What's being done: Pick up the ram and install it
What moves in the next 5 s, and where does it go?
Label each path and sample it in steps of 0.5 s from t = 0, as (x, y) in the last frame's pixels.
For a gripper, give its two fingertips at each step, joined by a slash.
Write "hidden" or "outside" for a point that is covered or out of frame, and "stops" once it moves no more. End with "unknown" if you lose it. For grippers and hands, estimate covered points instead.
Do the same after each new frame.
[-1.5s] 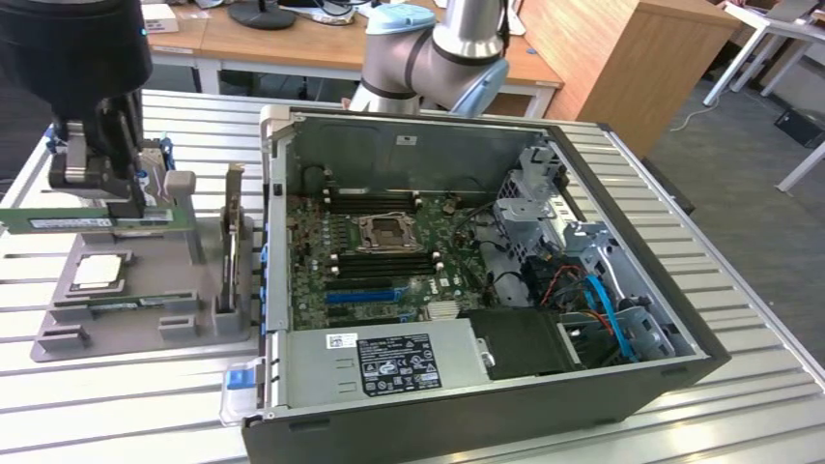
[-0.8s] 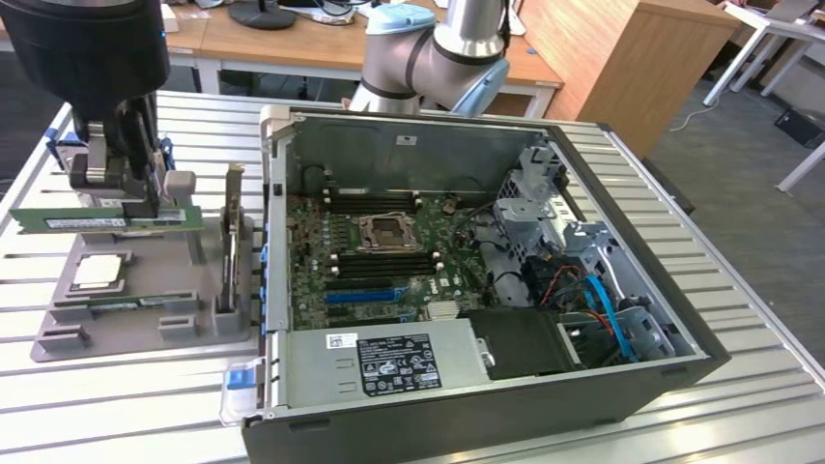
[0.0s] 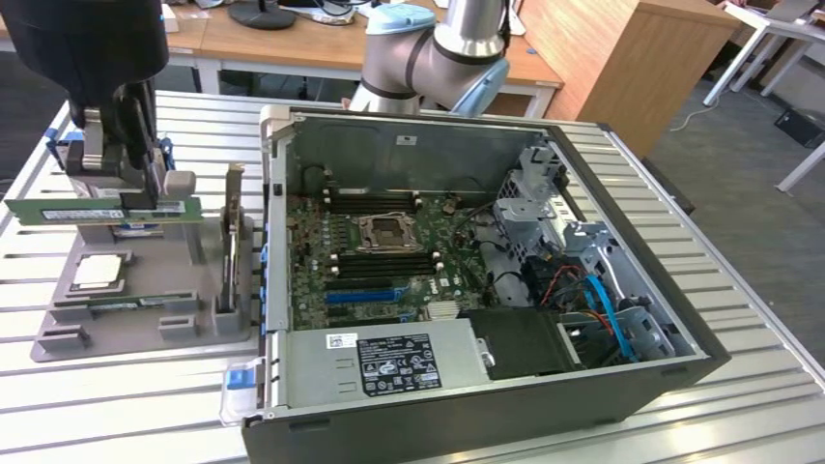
green RAM stick: (104, 210) (118, 210) (132, 210) (146, 210) (166, 210) (193, 210) (219, 210) (245, 210) (272, 209) (299, 209) (323, 209)
robot gripper: (137, 209)/(140, 202) (151, 209)/(154, 202) (165, 209)/(168, 202) (179, 209)/(181, 202) (198, 209)/(200, 202) (224, 209)/(226, 202) (251, 209)/(252, 202) (277, 209)/(278, 202) (304, 209)/(304, 202) (329, 209)/(329, 202) (353, 209)/(353, 202)

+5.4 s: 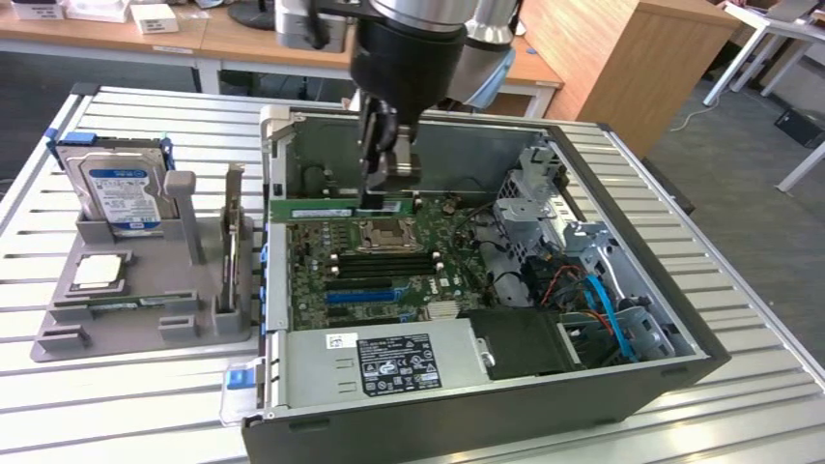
green RAM stick: (342, 209) (361, 209) (382, 208) (396, 208) (398, 206) (401, 205) (404, 203) (406, 201) (403, 197) (401, 191) (399, 186)
robot gripper: (371, 209)/(371, 202) (392, 209)/(392, 202) (412, 209)/(412, 202) (427, 209)/(425, 202) (429, 207)/(428, 201) (431, 205)/(430, 199) (434, 204)/(433, 197) (435, 201)/(434, 195) (432, 197)/(431, 190) (430, 191)/(429, 186) (428, 186)/(426, 181)

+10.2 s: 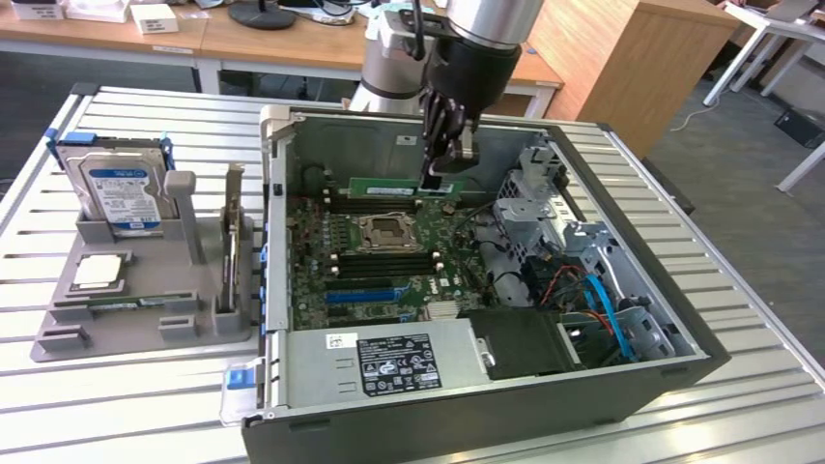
green RAM stick: (404, 188) (403, 194) (402, 199) (401, 205) (400, 211) (399, 217) (397, 222) (397, 225) (397, 229) stops
robot gripper: (431, 189)/(429, 184) (429, 195)/(428, 190) (427, 201)/(426, 196) (426, 206)/(424, 201) (424, 212)/(423, 207) (422, 217)/(421, 212) (421, 222)/(419, 217) (420, 225)/(418, 220) (419, 229)/(418, 223) stops

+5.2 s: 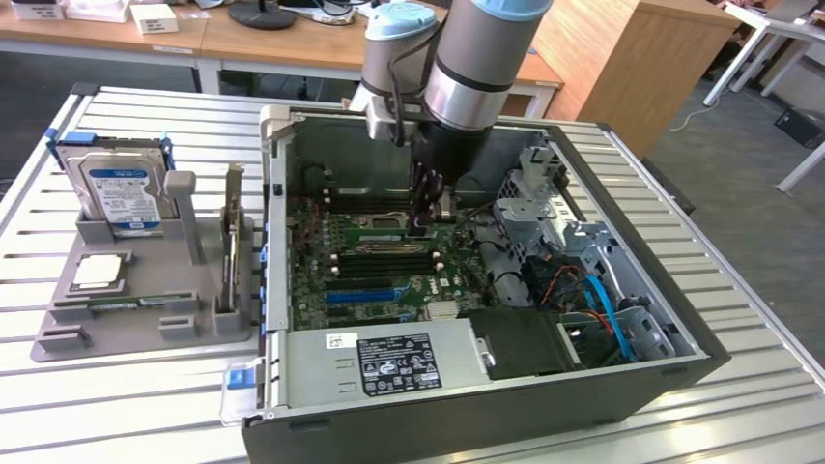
green RAM stick: (396, 236) (396, 236) (397, 237) (397, 238) (397, 240) (394, 244) (392, 247) stops
robot gripper: (418, 236)/(416, 231) (418, 236)/(417, 231) (419, 237)/(417, 232) (418, 238)/(417, 233) (417, 240)/(416, 235) (416, 244)/(414, 238) (414, 247)/(413, 242) stops

